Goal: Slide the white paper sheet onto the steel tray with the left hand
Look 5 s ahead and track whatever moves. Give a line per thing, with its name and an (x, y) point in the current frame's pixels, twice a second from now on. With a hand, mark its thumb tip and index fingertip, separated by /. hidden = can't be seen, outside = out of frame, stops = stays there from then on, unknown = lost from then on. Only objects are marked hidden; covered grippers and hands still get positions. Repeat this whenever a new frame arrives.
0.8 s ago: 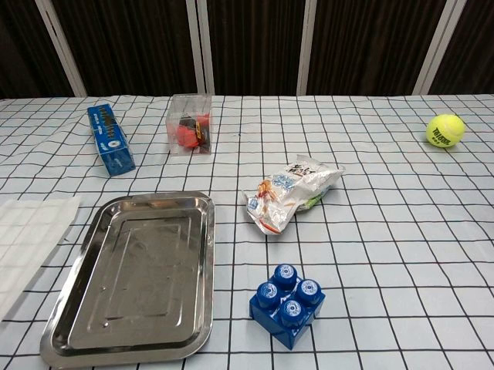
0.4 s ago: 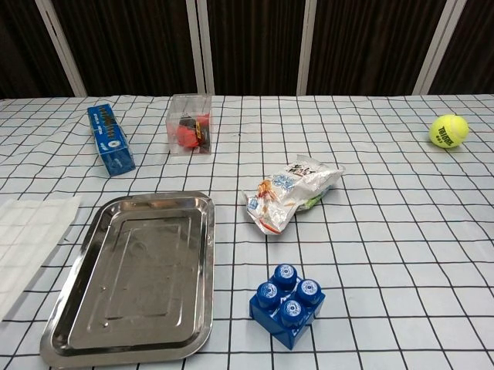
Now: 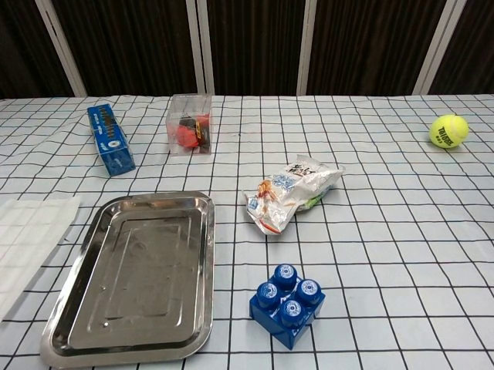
white paper sheet: (17, 251) (17, 251) (17, 251) (22, 245) (38, 204) (102, 191) (144, 229) (142, 263) (140, 270) stops
left robot hand: outside outside outside outside outside (82, 183)/(83, 180) (88, 236)/(89, 234) (80, 282)/(84, 280) (74, 291)/(78, 289) (78, 302)/(112, 267) (50, 329)/(129, 242)

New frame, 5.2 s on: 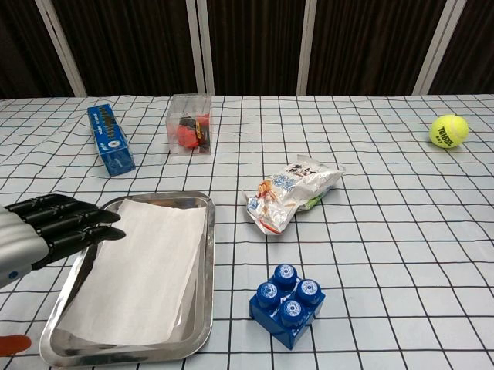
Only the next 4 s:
white paper sheet: (139, 274) (139, 274) (143, 275) (160, 276) (161, 279) (154, 277) stops
left robot hand: (31, 341)/(126, 235) (26, 334)/(110, 281) (37, 343)/(117, 303) (66, 348)/(138, 301) (67, 360)/(138, 308) (59, 356)/(131, 306) (56, 349)/(129, 301) (59, 353)/(131, 304) (36, 340)/(124, 261)

